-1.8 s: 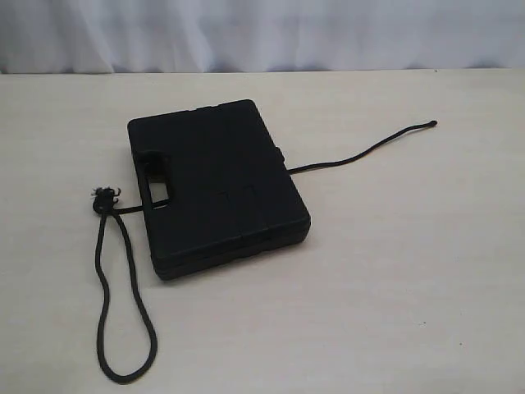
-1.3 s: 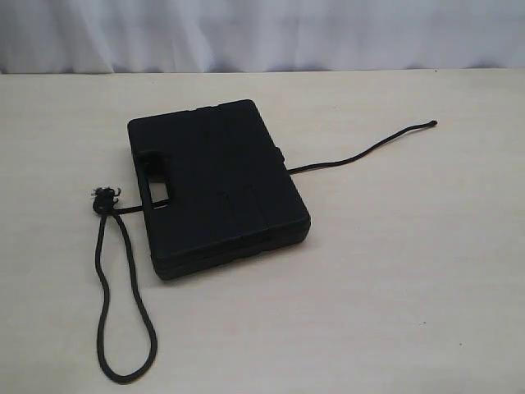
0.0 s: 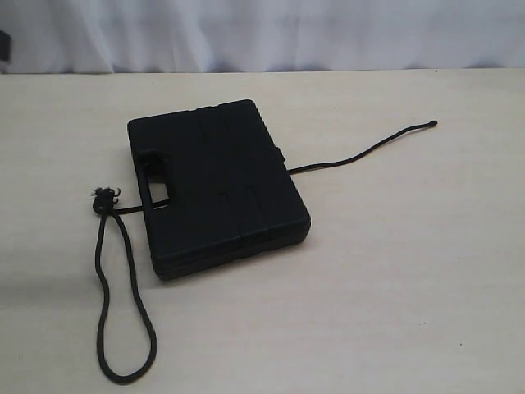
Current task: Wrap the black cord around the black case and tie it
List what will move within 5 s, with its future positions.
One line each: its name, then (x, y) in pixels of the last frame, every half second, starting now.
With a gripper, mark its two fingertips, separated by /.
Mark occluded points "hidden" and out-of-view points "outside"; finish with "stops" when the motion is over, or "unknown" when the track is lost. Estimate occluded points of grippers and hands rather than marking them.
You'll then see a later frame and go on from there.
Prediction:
black plastic case: (218, 189) (218, 189) (217, 189) (214, 190) (224, 183) (233, 176) (242, 172) (264, 167) (275, 163) (281, 161) (281, 160)
robot's left gripper: outside (103, 172)/(135, 180) (131, 189)/(165, 193) (150, 191)/(162, 191) (164, 162)/(177, 162) (175, 141)/(190, 139) (193, 137)/(209, 132) (218, 130)/(233, 123) (231, 118)/(246, 109) (233, 115)/(248, 106) (122, 23)/(142, 54)
robot's right gripper: outside outside outside outside (475, 116)/(478, 114) (357, 130)/(361, 127) (303, 198)/(321, 174) (223, 282)/(280, 219) (248, 231)/(307, 191) (265, 209)/(304, 183) (264, 204)/(307, 182)

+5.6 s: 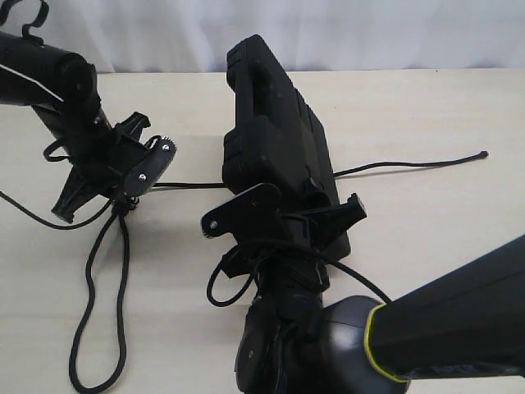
black plastic case: (282, 158) (282, 158) (286, 159) (298, 160) (312, 156) (327, 153) (330, 153) (319, 157) (294, 166) (289, 169) (289, 171)
black cord: (199, 237) (198, 238) (216, 218) (250, 193) (265, 209) (280, 225) (262, 181) (268, 155) (311, 165) (320, 165) (320, 163)
robot's left gripper: (130, 190)/(122, 201) (117, 185)/(90, 209) (145, 204)/(125, 219) (111, 163)/(112, 171) (154, 209)/(146, 238) (184, 260)/(175, 274) (138, 158)/(139, 160) (210, 141)/(210, 142) (232, 140)/(233, 141) (227, 133)/(228, 135) (227, 133)/(228, 135)
robot's right gripper: (264, 203)/(307, 181) (264, 203)/(307, 181) (264, 205)/(306, 180) (315, 212)/(360, 191) (322, 208)/(367, 188) (322, 209)/(367, 188) (321, 210)/(366, 189) (314, 210)/(359, 191) (265, 255)/(329, 215) (331, 181)/(406, 144) (379, 111)/(414, 110)

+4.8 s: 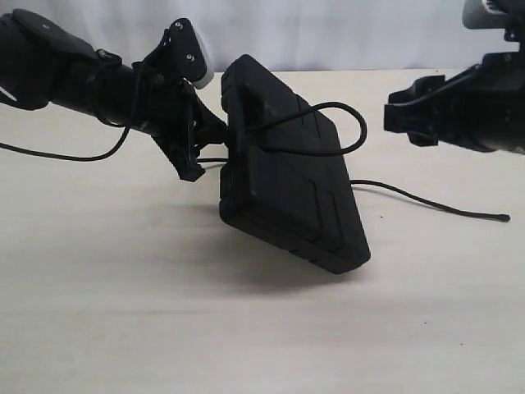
black plastic case: (289, 171) (290, 171) (293, 173) (294, 187) (284, 215) stops
black cord: (320, 163) (320, 163) (320, 165) (321, 171) (324, 181) (324, 181) (324, 179) (324, 179) (324, 178) (322, 179) (317, 179)
robot's left gripper: (227, 133)/(228, 134) (228, 134)/(228, 135) (226, 129)/(230, 140) (215, 70)/(229, 114) (250, 158)/(255, 197) (278, 130)/(292, 157) (291, 121)/(291, 122) (286, 118)/(287, 119) stops
robot's right gripper: (388, 105)/(440, 100) (353, 131)/(383, 130) (337, 130)/(352, 131) (343, 123)/(346, 124) (344, 114)/(348, 115) (344, 118)/(347, 118) (409, 113)/(459, 115) (470, 181)/(523, 200) (445, 187)/(477, 221) (434, 199)/(450, 224) (435, 211)/(437, 214)

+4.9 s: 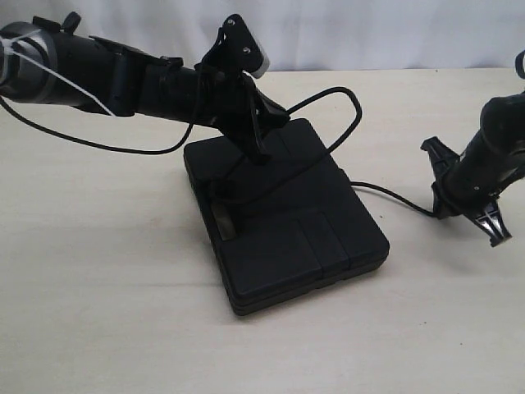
black plastic case: (284, 215) (284, 215) (284, 215) (284, 215) (281, 216) (281, 217) (281, 217) (281, 217) (279, 217) (275, 218) (272, 220)
black cord: (320, 181) (303, 170) (286, 160) (276, 163) (275, 160) (275, 158) (275, 158) (278, 160) (283, 167) stops
robot's left gripper: (286, 118)/(287, 119) (284, 118)/(285, 120) (247, 96)/(248, 97) (253, 115)/(254, 116) (255, 108)/(264, 125) (269, 38)/(284, 61) (303, 61)/(323, 85) (313, 71)/(314, 71) (318, 69)/(318, 70) (326, 38)/(327, 38) (326, 38)/(327, 39)
robot's right gripper: (436, 214)/(438, 217) (437, 162)/(440, 164) (366, 151)/(369, 150) (316, 155)/(318, 153) (307, 134)/(309, 132) (311, 126)/(313, 124) (311, 126)/(313, 124) (325, 128)/(327, 126) (343, 117)/(387, 96) (322, 102)/(348, 77) (306, 106)/(331, 86)

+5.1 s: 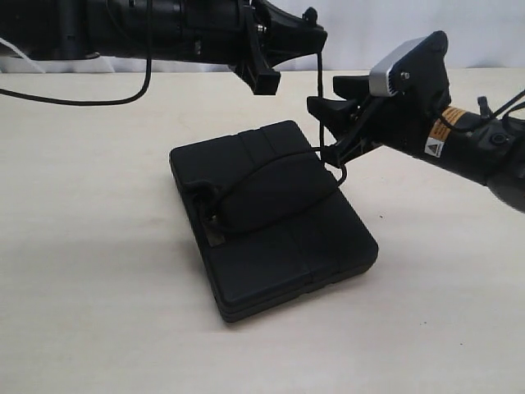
black plastic case: (272, 220) (272, 220) (270, 221) (269, 221) (269, 221) (247, 206) (219, 188) (185, 180) (178, 181) (178, 199) (181, 199)
black cord: (280, 169) (279, 170) (281, 168) (283, 168) (284, 170) (279, 155) (274, 137) (263, 135) (275, 142) (278, 166) (282, 171)
robot's left gripper: (326, 38)/(327, 39) (310, 33)/(320, 43) (196, 69)/(226, 92) (156, 195)/(191, 205) (167, 213)/(202, 218) (168, 203)/(202, 205) (164, 145)/(180, 145) (117, 148)/(130, 147) (109, 148)/(120, 147) (113, 164)/(123, 163) (116, 167)/(126, 166)
robot's right gripper: (305, 103)/(331, 84) (308, 96)/(312, 94) (332, 80)/(335, 78) (339, 88)/(342, 87) (341, 92)/(344, 91) (347, 101)/(350, 99) (376, 52)/(380, 50) (463, 30)/(467, 30) (518, 87)/(522, 87) (497, 151)/(500, 152) (491, 176)/(494, 177)

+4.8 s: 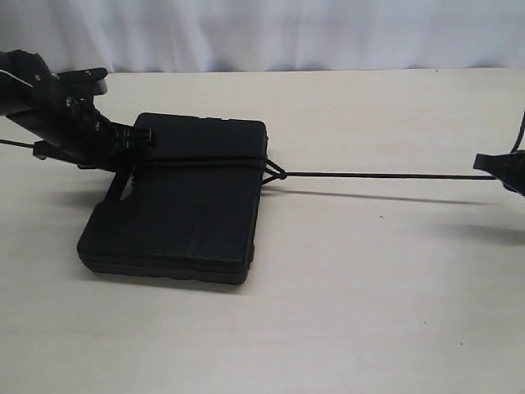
black plastic case: (182, 199) (180, 199) (195, 197) (210, 195) (219, 194) stops
black cord: (282, 171) (282, 172) (290, 170) (297, 168) (302, 167) stops
robot's left gripper: (116, 167)/(126, 166) (112, 165)/(130, 163) (98, 114)/(125, 112) (79, 109)/(107, 115) (84, 134)/(91, 135) (76, 156)/(77, 156) outside outside outside outside outside
robot's right gripper: (496, 168)/(499, 169) (490, 170)/(493, 171) (502, 160)/(505, 161) (503, 68)/(506, 69) outside (515, 138)/(518, 138) outside outside outside outside outside

